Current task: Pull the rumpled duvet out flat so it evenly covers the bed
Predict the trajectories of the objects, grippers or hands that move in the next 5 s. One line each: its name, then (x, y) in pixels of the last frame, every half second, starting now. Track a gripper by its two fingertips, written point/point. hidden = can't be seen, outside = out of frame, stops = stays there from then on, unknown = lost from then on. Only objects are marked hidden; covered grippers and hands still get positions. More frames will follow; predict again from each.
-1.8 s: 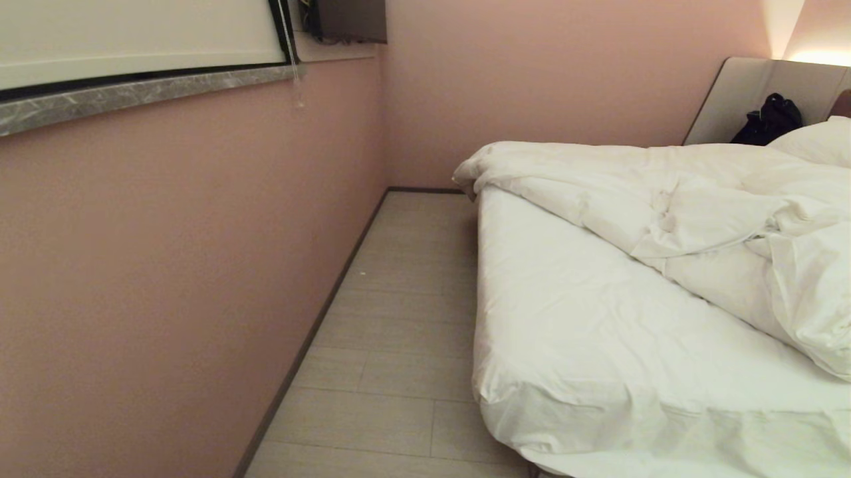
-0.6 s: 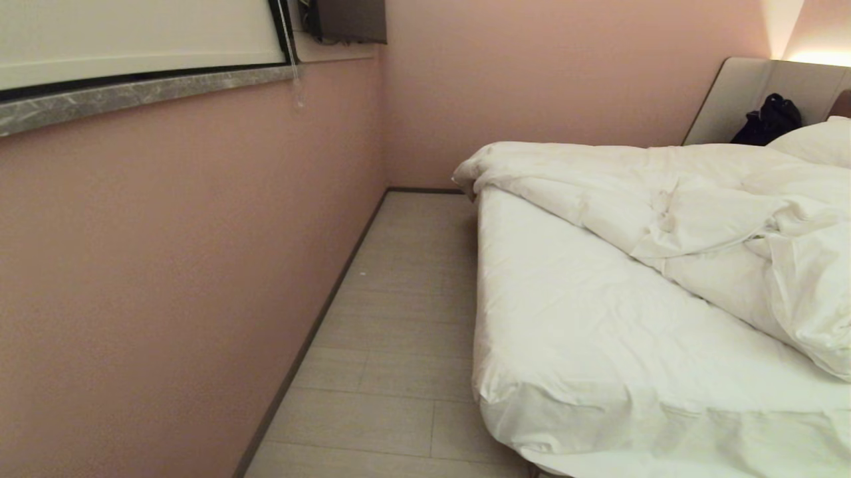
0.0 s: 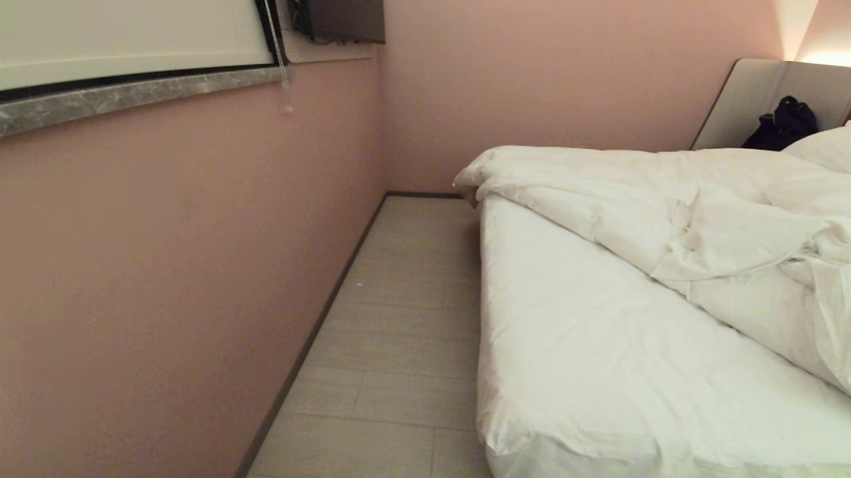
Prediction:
white duvet: (726, 235) (728, 237) (722, 238) (697, 239) (672, 241) (646, 243) (617, 246) (581, 248) (548, 250) (513, 252) (480, 256)

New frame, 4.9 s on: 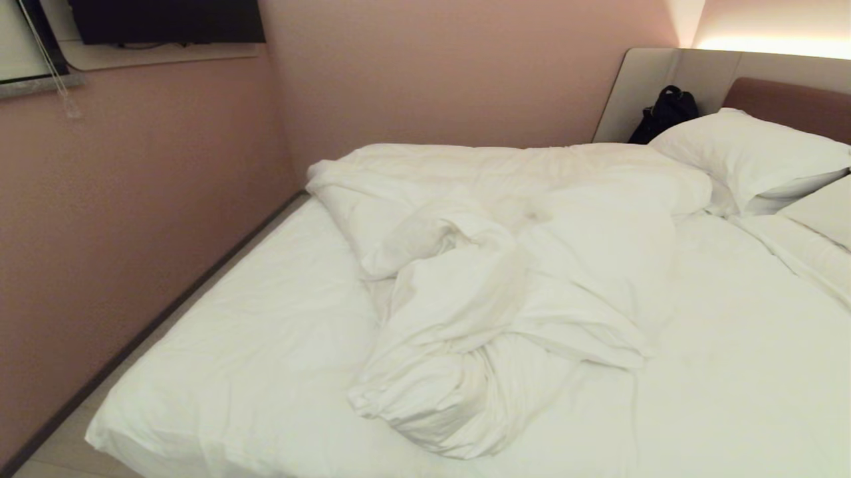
white duvet: (488, 255) (456, 259) (427, 262) (418, 261) (418, 258) (409, 258) (390, 258) (374, 258) stops

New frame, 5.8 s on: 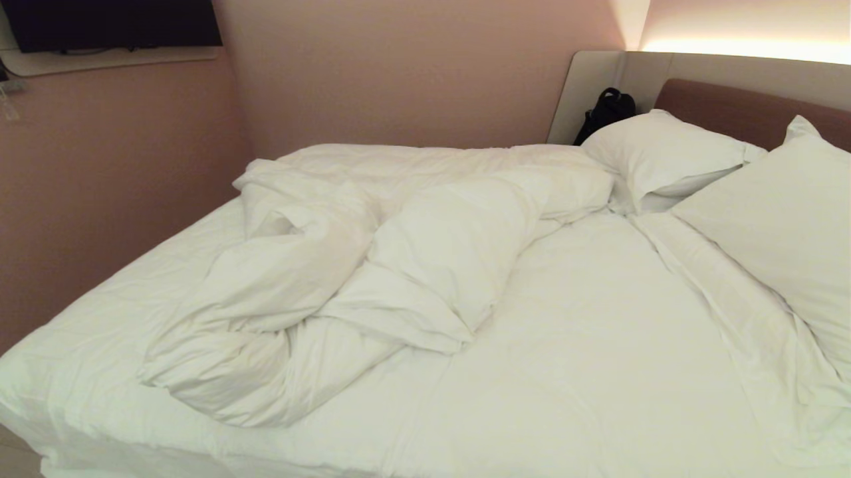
robot's right gripper: outside outside outside outside outside outside outside outside outside (809, 413)/(810, 413) (743, 382)/(743, 382)

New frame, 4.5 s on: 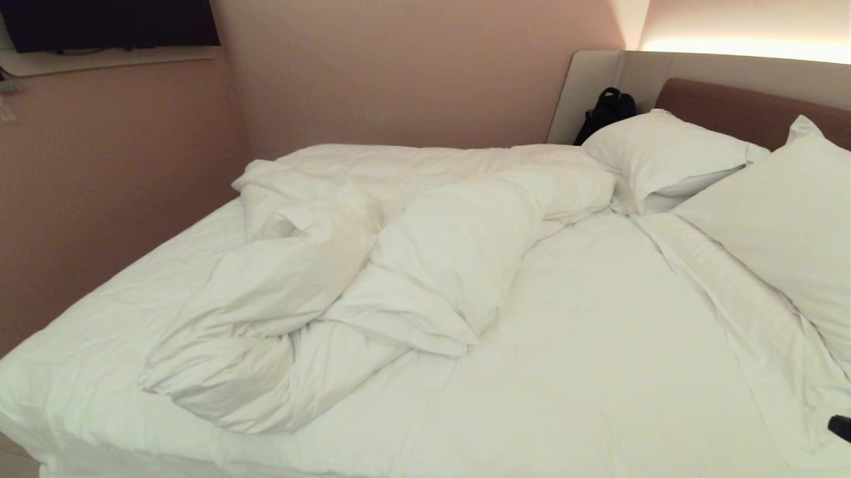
robot's right gripper: (814, 415)/(815, 415) (747, 384)/(747, 384) (701, 352)/(701, 352) (665, 328)/(665, 328) (613, 319)/(613, 319) (584, 320)/(584, 320) (549, 318)/(549, 318) (524, 320)/(536, 322) (499, 325)/(525, 327) (473, 327)/(502, 325) (457, 336)/(488, 328)

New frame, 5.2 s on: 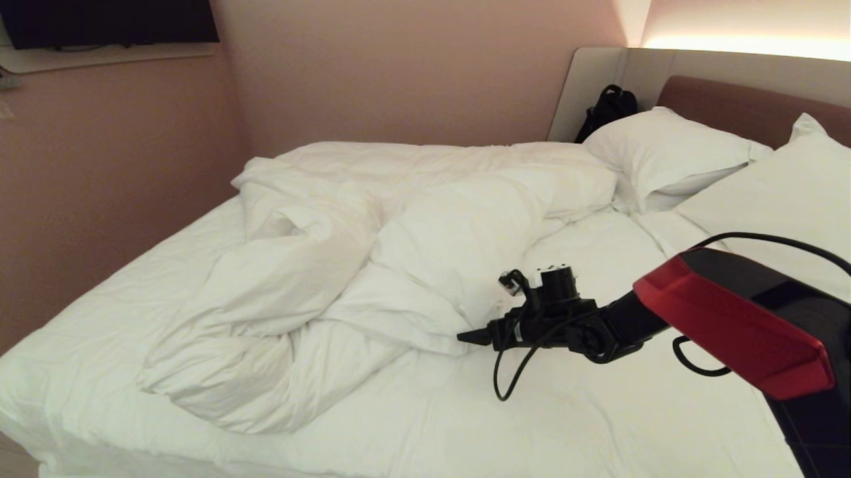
robot's right gripper: (452, 337)/(483, 328) (443, 344)/(475, 330) (445, 344)/(470, 331) (460, 335)/(460, 335) (465, 334)/(465, 334) (486, 336)/(486, 336) (519, 350)/(519, 350) (533, 366)/(533, 366) (514, 358)/(527, 354) (513, 347)/(541, 346) (521, 332)/(544, 338)

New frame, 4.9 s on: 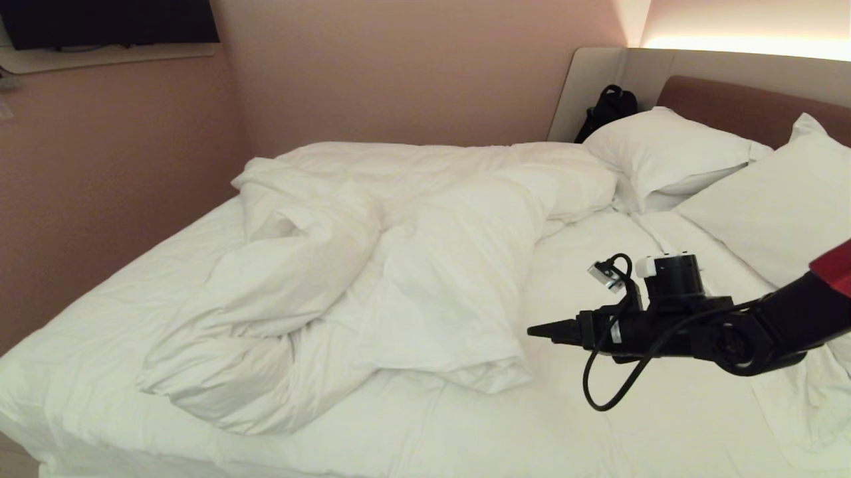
robot's right gripper: (523, 333)/(547, 339) (512, 323)/(528, 336) (502, 323)/(521, 342) (481, 353)/(507, 374) (477, 360)/(505, 381) (475, 375)/(511, 389) (474, 381)/(516, 386) (483, 375)/(526, 381) (499, 360)/(535, 372) (490, 354)/(521, 370) (485, 356)/(520, 369)

